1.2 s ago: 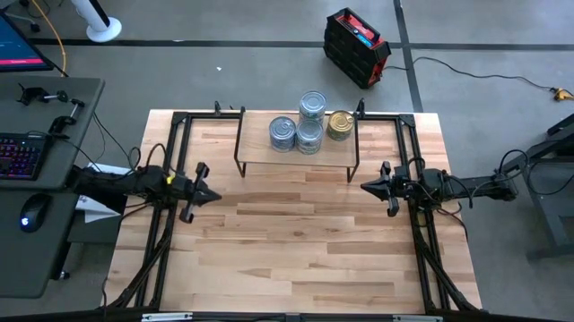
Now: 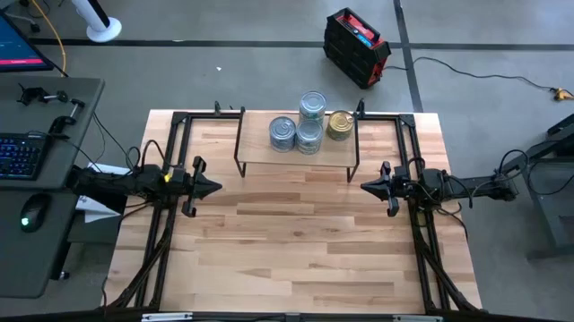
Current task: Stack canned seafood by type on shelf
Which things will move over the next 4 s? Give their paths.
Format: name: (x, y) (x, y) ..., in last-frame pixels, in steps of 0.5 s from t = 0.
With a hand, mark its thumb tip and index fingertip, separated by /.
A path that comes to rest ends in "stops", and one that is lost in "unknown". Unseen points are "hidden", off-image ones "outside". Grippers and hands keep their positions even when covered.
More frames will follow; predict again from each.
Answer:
human hand: outside outside outside outside outside (13, 236)/(33, 233) (17, 223)/(37, 219) (22, 210)/(41, 205) (24, 202)/(43, 197)

